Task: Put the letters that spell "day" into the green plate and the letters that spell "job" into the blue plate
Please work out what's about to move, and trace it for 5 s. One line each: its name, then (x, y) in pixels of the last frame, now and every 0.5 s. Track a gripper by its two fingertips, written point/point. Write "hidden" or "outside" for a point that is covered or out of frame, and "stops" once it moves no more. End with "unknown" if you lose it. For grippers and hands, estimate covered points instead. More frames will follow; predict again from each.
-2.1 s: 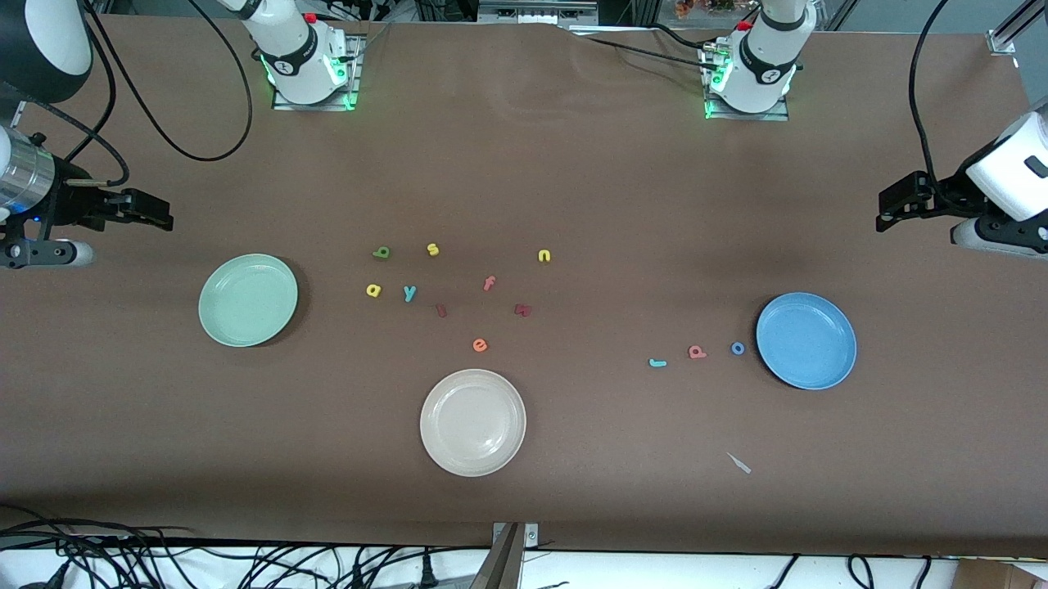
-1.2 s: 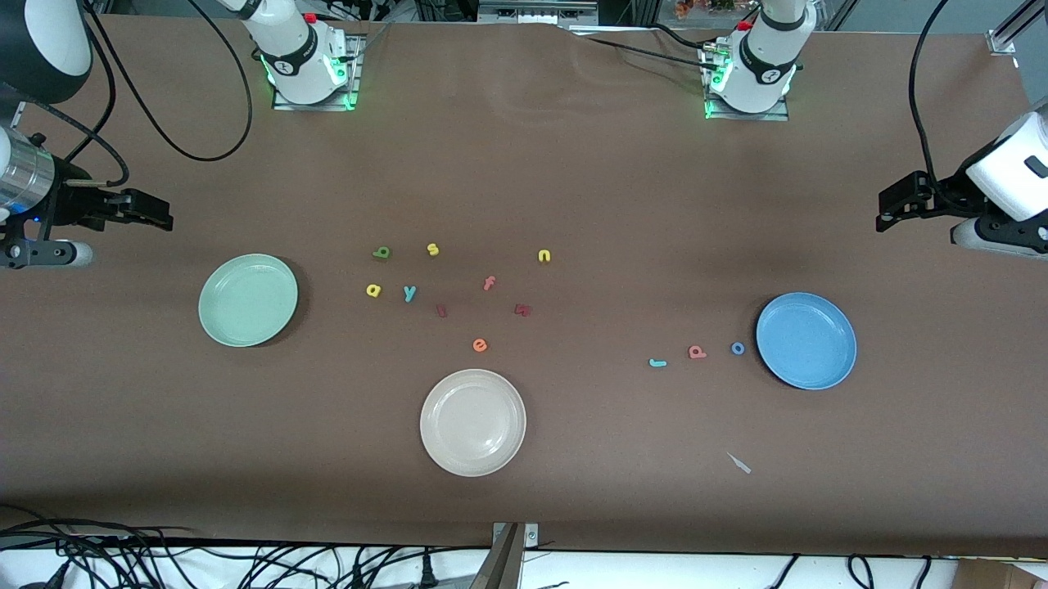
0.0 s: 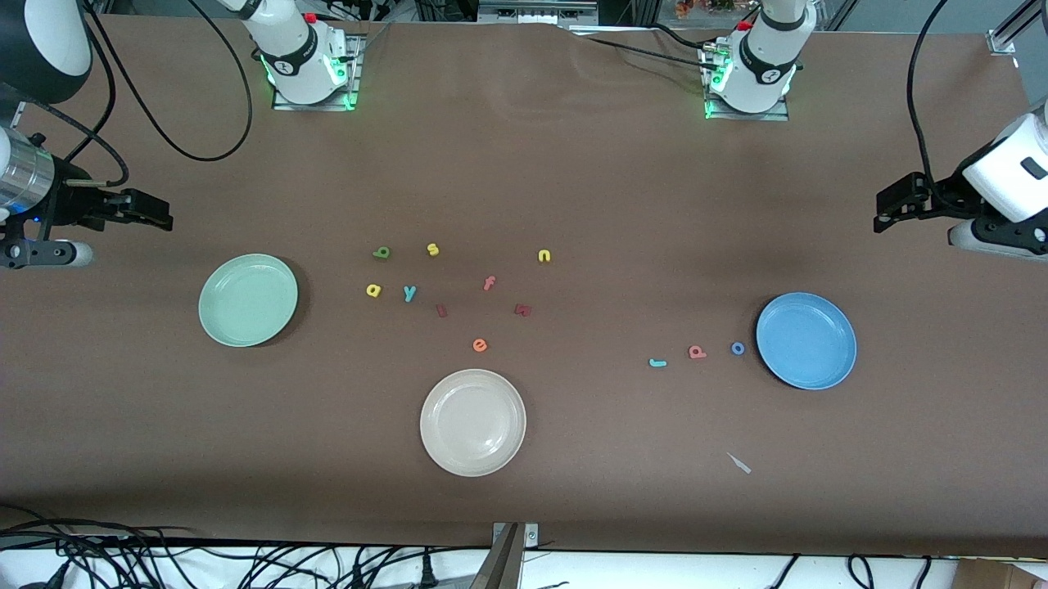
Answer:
robot's left gripper: (876, 226)/(944, 238) (856, 237)/(922, 251) (826, 236)/(892, 251) (813, 242)/(874, 247) (791, 262)/(852, 264) (797, 275)/(859, 277) (864, 255)/(931, 260) (860, 253)/(926, 259) (857, 248)/(922, 255) stops

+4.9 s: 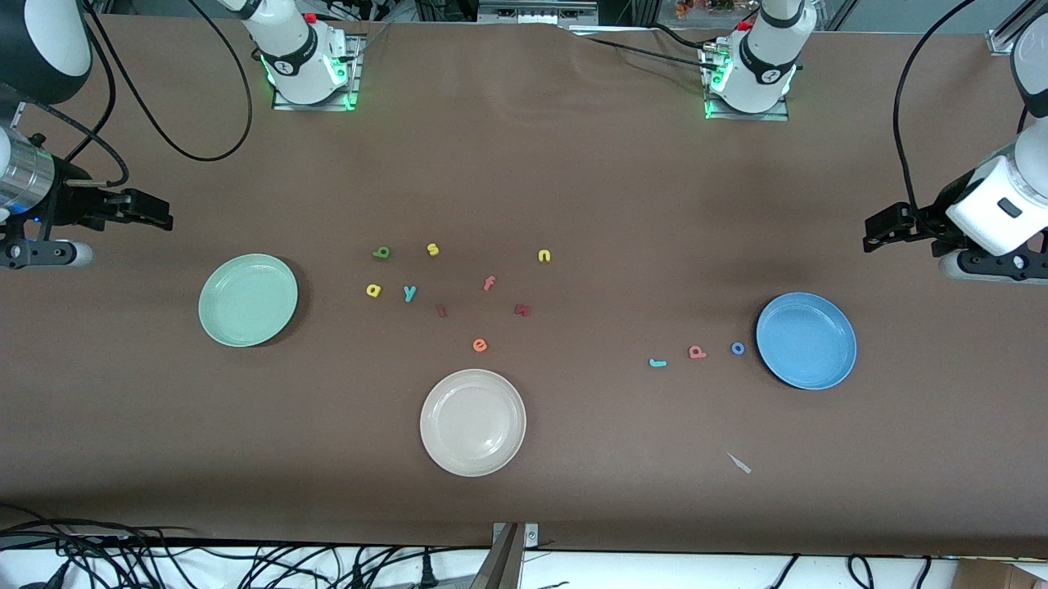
robot's left gripper: (866, 245)/(928, 249) (859, 244)/(921, 250) (858, 244)/(921, 250) (858, 244)/(921, 251) (832, 267)/(894, 275) (775, 290)/(830, 301) (738, 288)/(788, 301) (728, 309)/(776, 320) (715, 323)/(757, 342) (720, 323)/(753, 353) (721, 329)/(751, 361)
robot's right gripper: (107, 225)/(169, 224) (107, 225)/(169, 224) (121, 224)/(181, 222) (150, 231)/(206, 229) (202, 236)/(255, 237) (254, 250)/(304, 252) (315, 272)/(359, 275) (349, 285)/(389, 295) (357, 286)/(394, 299) (360, 287)/(392, 299) (357, 288)/(381, 296)

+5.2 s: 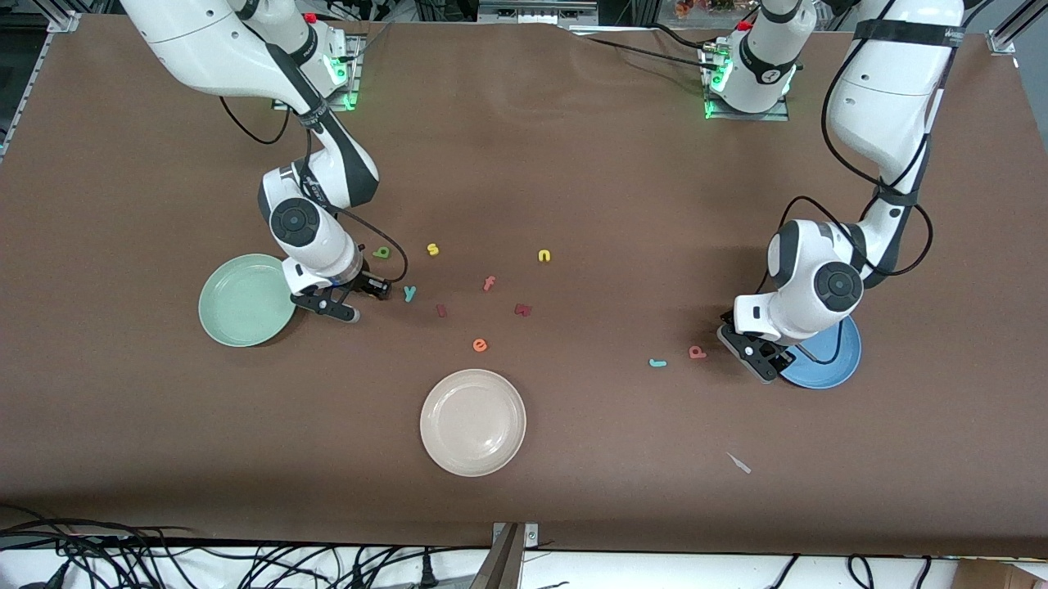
robot's left gripper: (726, 332)/(756, 363) (728, 335)/(755, 363) (721, 338)/(744, 362) (723, 338)/(747, 363) (728, 340)/(750, 363) (735, 349)/(746, 360) (750, 361)/(760, 371) (787, 357)/(798, 366) (790, 348)/(807, 361) (777, 348)/(794, 362) (708, 354)/(727, 367)
robot's right gripper: (358, 288)/(381, 296) (364, 291)/(377, 295) (365, 292)/(377, 295) (323, 287)/(336, 291) (260, 284)/(274, 285) (242, 285)/(266, 283) (283, 268)/(326, 271) (333, 259)/(374, 265) (352, 250)/(392, 255) (362, 252)/(401, 256) (366, 254)/(399, 256)

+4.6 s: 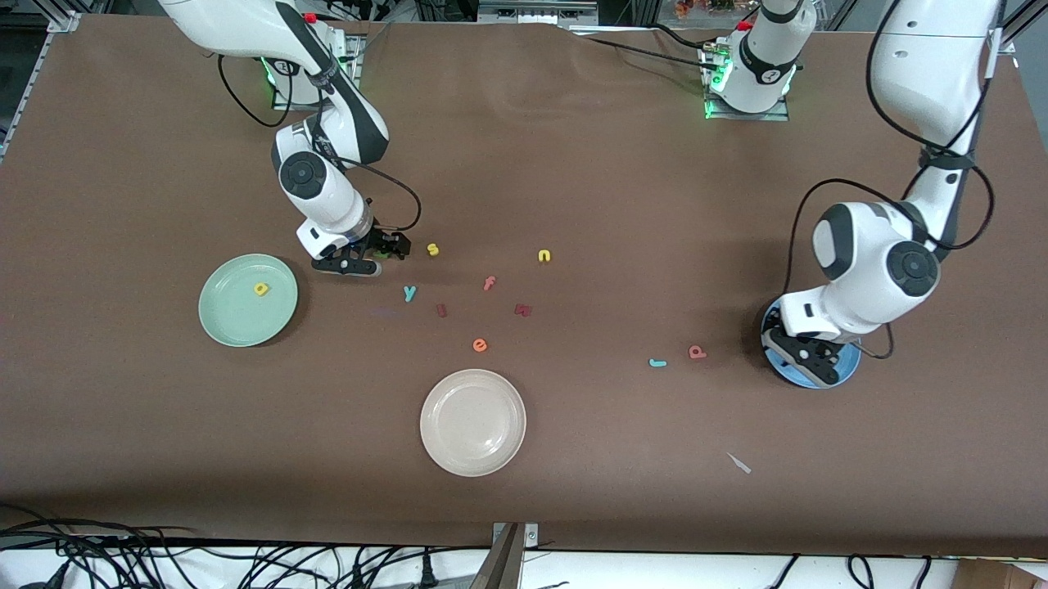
pink letter b: (696, 352) (696, 352) hidden hidden hidden hidden hidden hidden hidden (784, 342) (784, 342)
robot's left gripper: (766, 347)/(784, 361) (703, 357)/(723, 370) (689, 355)/(716, 374) (684, 347)/(713, 367) (685, 346)/(710, 364) (688, 351)/(703, 361) (720, 356)/(735, 367) (787, 342)/(802, 354) (771, 333)/(789, 349) (692, 337)/(711, 352) (659, 355)/(677, 371)
robot's right gripper: (364, 253)/(401, 256) (368, 254)/(399, 256) (374, 256)/(392, 257) (375, 256)/(390, 257) (339, 269)/(356, 269) (279, 287)/(296, 284) (246, 299)/(280, 294) (298, 292)/(342, 295) (350, 285)/(392, 295) (372, 287)/(411, 299) (387, 287)/(423, 299)

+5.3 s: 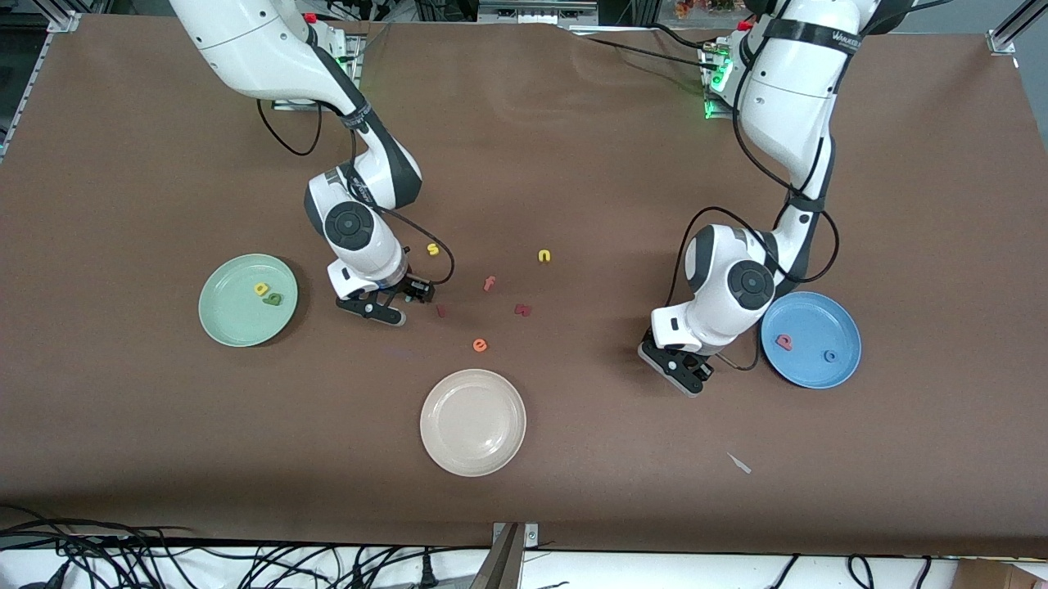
robot's left gripper: (651, 359)/(669, 375) (650, 360)/(670, 377) (657, 356)/(680, 375) (647, 345)/(670, 365) (648, 346)/(670, 366) (654, 351)/(676, 371) (651, 356)/(673, 376) (647, 356)/(669, 377) (650, 362)/(663, 374) (670, 373)/(676, 378) (784, 346)/(790, 351)
robot's right gripper: (393, 289)/(422, 298) (406, 292)/(418, 296) (396, 290)/(407, 293) (324, 283)/(336, 282) (263, 279)/(277, 277) (241, 287)/(254, 284) (225, 285)/(262, 276) (242, 262)/(292, 254) (235, 235)/(290, 225) (181, 205)/(242, 194) (121, 193)/(184, 189)

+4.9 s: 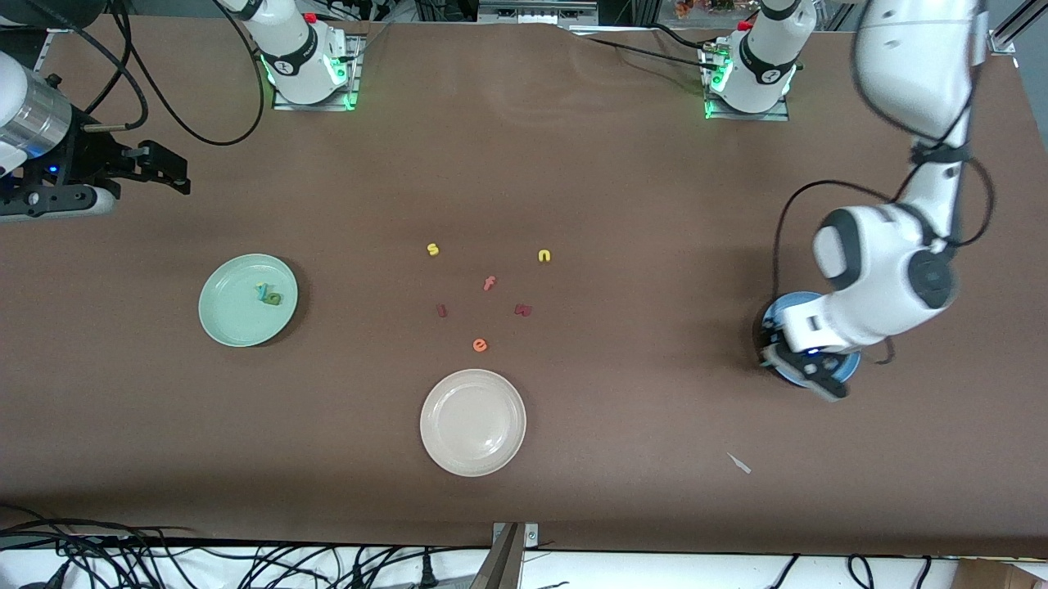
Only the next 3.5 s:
robot's left gripper: (761, 359)/(767, 363) (798, 312)/(808, 318) (796, 304)/(833, 326) (874, 293)/(929, 317) (877, 218)/(944, 235) (872, 165)/(935, 176) (863, 161)/(925, 171) (869, 171)/(936, 183)

